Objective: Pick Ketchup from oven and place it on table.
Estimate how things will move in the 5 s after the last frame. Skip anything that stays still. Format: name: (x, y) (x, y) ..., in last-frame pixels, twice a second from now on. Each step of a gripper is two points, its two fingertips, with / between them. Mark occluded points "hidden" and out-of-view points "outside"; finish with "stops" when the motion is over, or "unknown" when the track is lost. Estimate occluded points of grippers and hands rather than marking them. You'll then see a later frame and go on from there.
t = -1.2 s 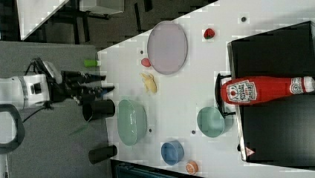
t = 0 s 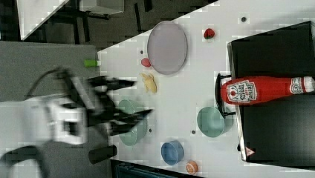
red ketchup bottle: (264, 90) (264, 90) (264, 90) (264, 91) (264, 91) (261, 90) (180, 57) (139, 58) (153, 83) (172, 87) (187, 88)
black two-finger gripper: (136, 83)/(153, 111) (223, 81)/(237, 119) (242, 75)/(258, 107) (240, 76)/(253, 106) (238, 77)/(248, 105) (233, 76)/(241, 103) (161, 61)/(176, 78) (131, 69)/(144, 77) (147, 91)/(158, 98) (164, 94)/(176, 100) (175, 94)/(187, 102)

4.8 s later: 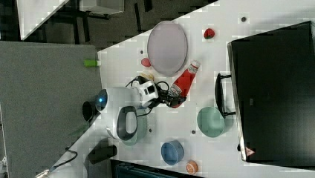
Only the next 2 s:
red ketchup bottle: (183, 86) (193, 90) (200, 93) stops
black two-finger gripper: (175, 93)/(186, 99) (176, 96)/(188, 106) (155, 94)/(169, 109) (102, 87)/(117, 106) (74, 83)/(90, 105)

